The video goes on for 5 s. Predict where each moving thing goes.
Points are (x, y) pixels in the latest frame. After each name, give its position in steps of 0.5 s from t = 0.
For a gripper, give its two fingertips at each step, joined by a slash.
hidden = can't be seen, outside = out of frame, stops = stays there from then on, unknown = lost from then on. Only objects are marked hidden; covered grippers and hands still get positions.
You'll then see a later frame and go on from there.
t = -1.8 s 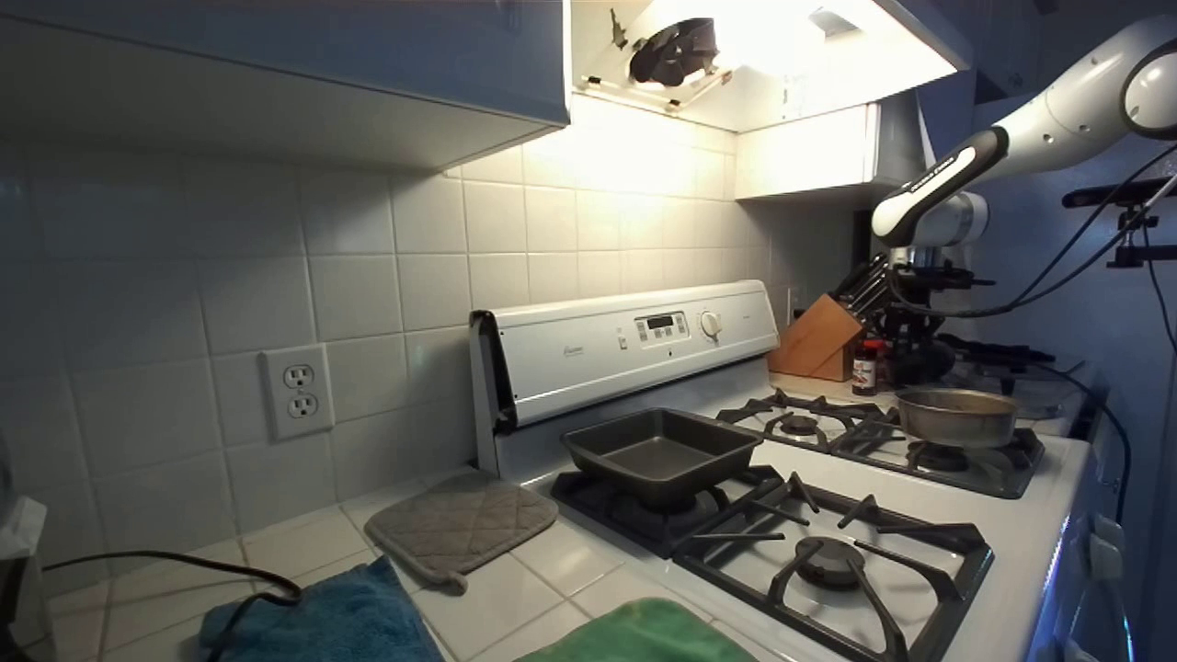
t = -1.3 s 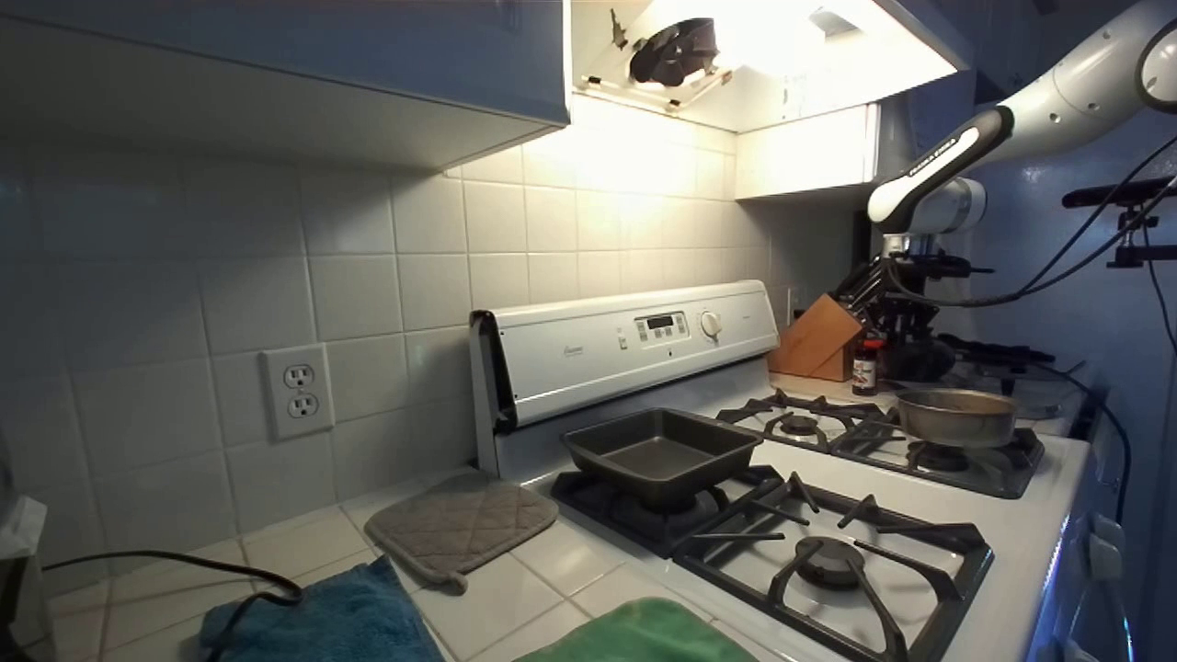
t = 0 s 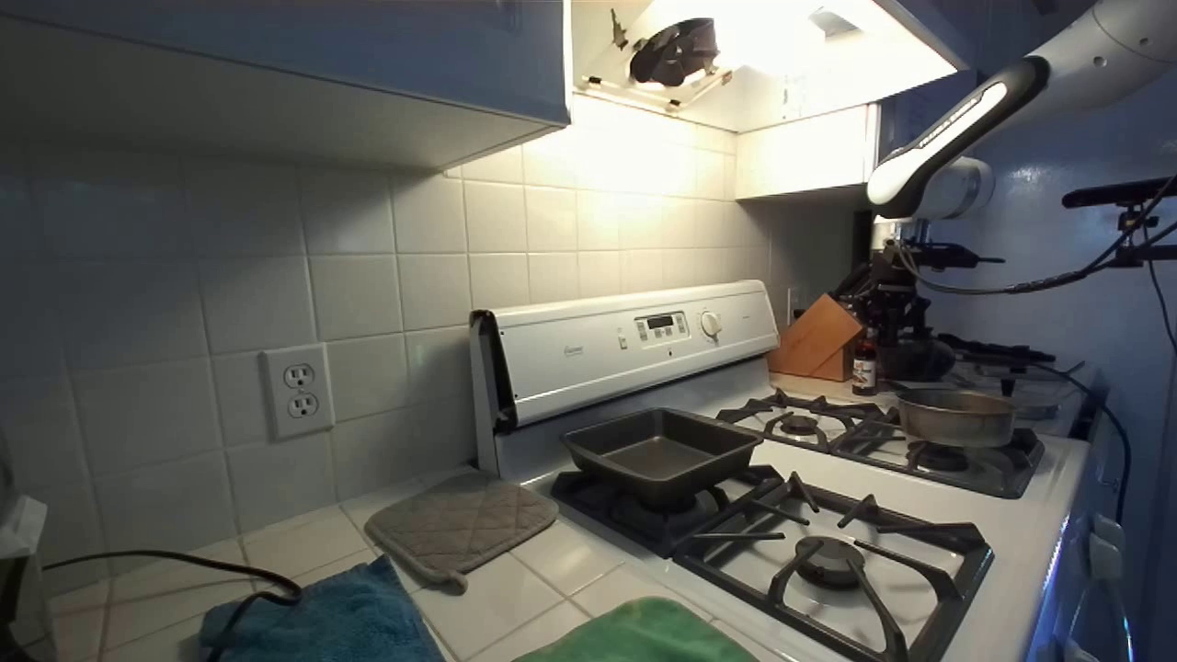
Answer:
small black pot: (910, 359) (913, 360) (916, 359) (918, 355) (919, 350) (919, 345) (919, 340) (917, 337) (915, 336) stops
gripper: (891, 349)/(879, 348) (887, 349)/(876, 349) (890, 340)/(880, 339) (897, 331)/(887, 331) (899, 328)/(889, 327) (899, 321)/(890, 319) (899, 316)/(890, 314) (898, 314)/(889, 312) (897, 314)/(889, 312) (893, 313)/(885, 311) (891, 305)/(883, 303)

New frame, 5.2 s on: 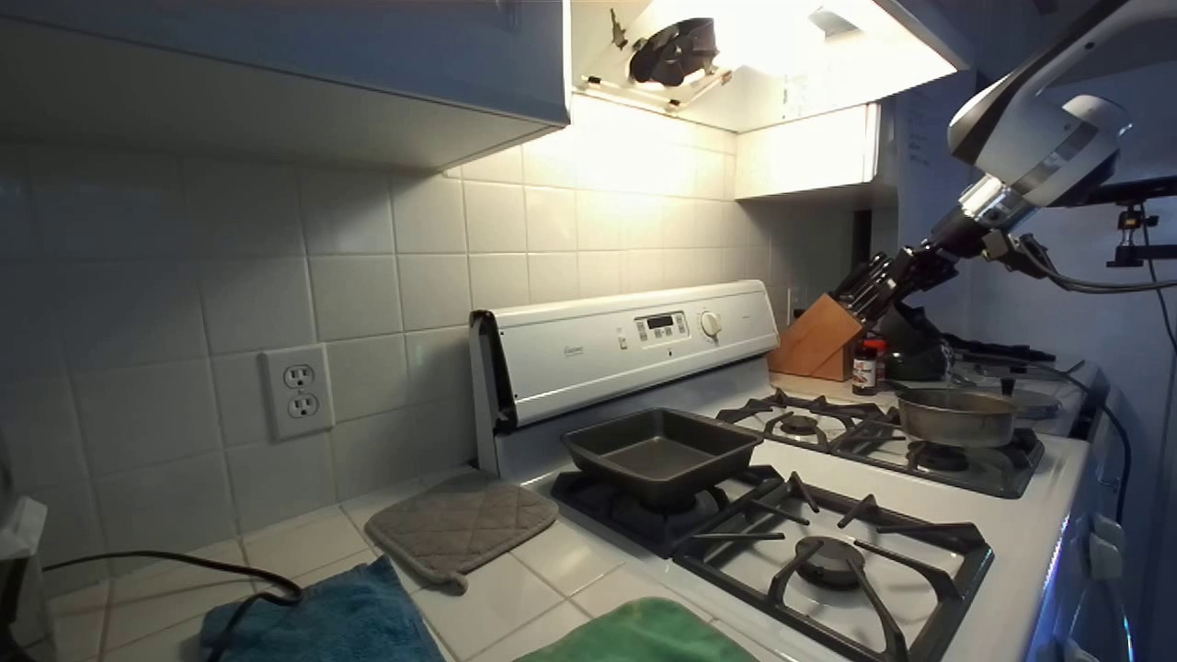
small black pot: (909, 327) (907, 323) (905, 318) (903, 314) (901, 309) (899, 305) (897, 301) (896, 300) (896, 300) (905, 308) (926, 326)
gripper: (891, 303)/(883, 301) (890, 298)/(883, 296) (888, 290)/(882, 288) (888, 285)/(882, 283) (888, 283)/(882, 281) (886, 277)/(881, 274) (885, 274)/(880, 271) (884, 271)/(879, 268) (883, 272)/(878, 268) (889, 283)/(884, 280) (905, 302)/(899, 300)

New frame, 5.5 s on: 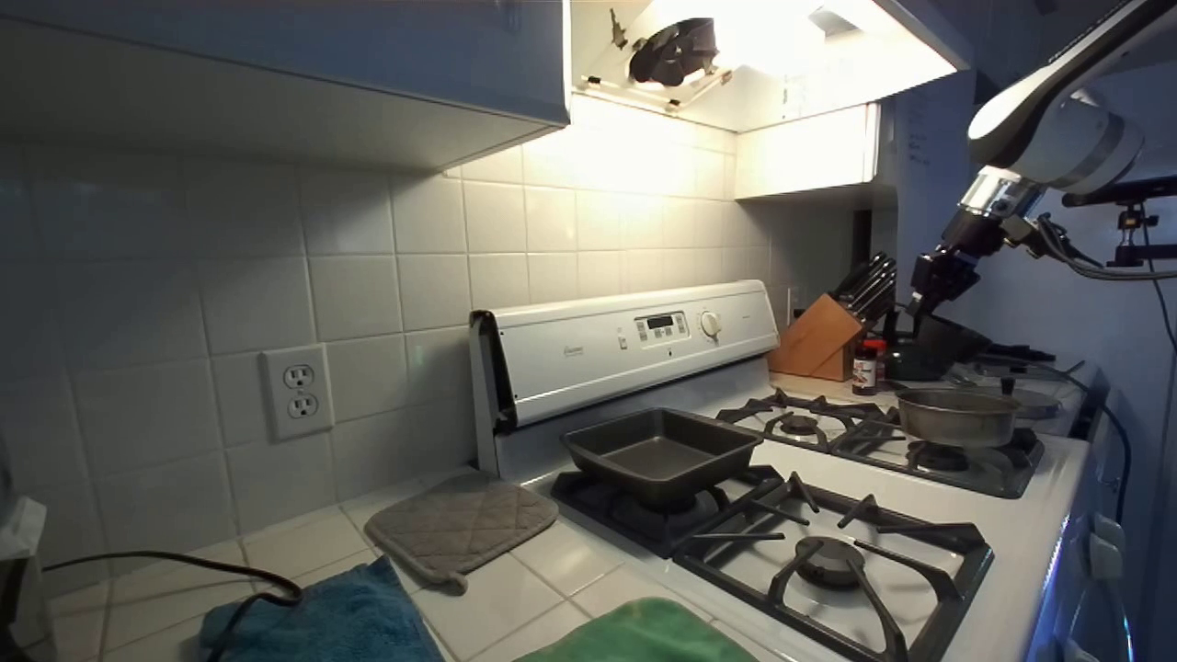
small black pot: (945, 342) (930, 345) (925, 351) (938, 350) (943, 352) (940, 360) (935, 368) (933, 373) stops
gripper: (921, 319)/(913, 317) (912, 325)/(903, 322) (912, 335)/(902, 333) (933, 335)/(922, 333) (946, 336)/(935, 335) (942, 346)/(931, 344) (936, 359)/(925, 358) (935, 373)/(924, 372) (934, 378)/(923, 377) (940, 374)/(911, 372) (943, 356)/(898, 352)

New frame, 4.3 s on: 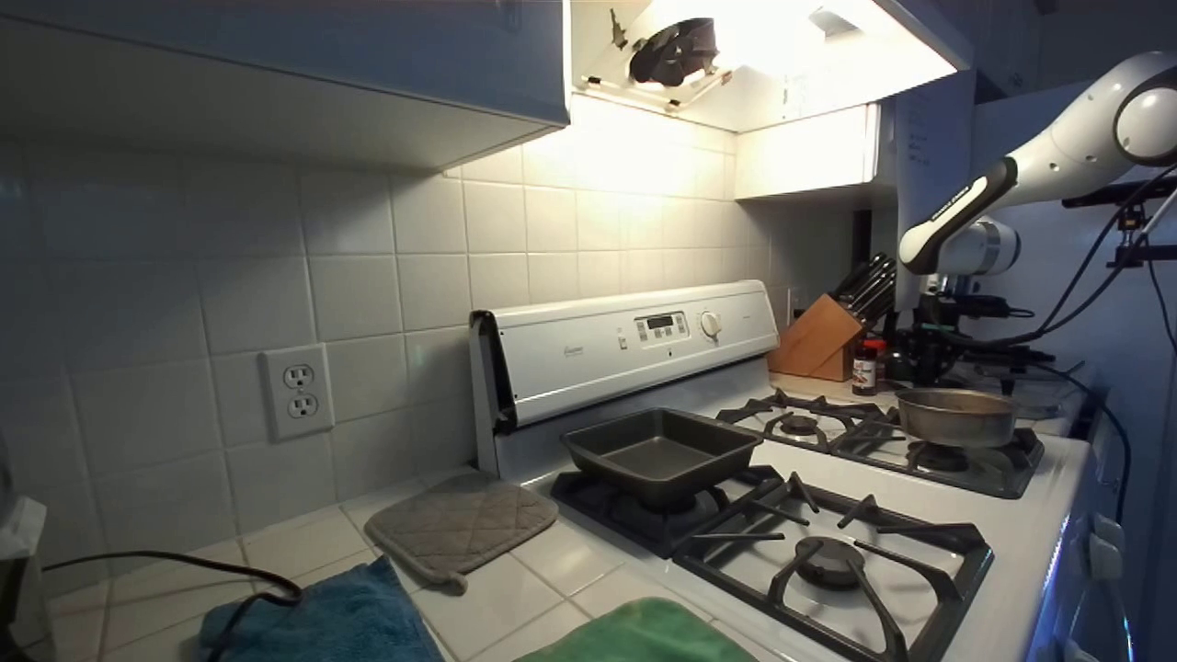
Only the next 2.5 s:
gripper: (936, 377)/(918, 376) (943, 365)/(903, 362) (944, 349)/(898, 346) (949, 337)/(902, 332) (949, 325)/(906, 319) (951, 322)/(917, 315)

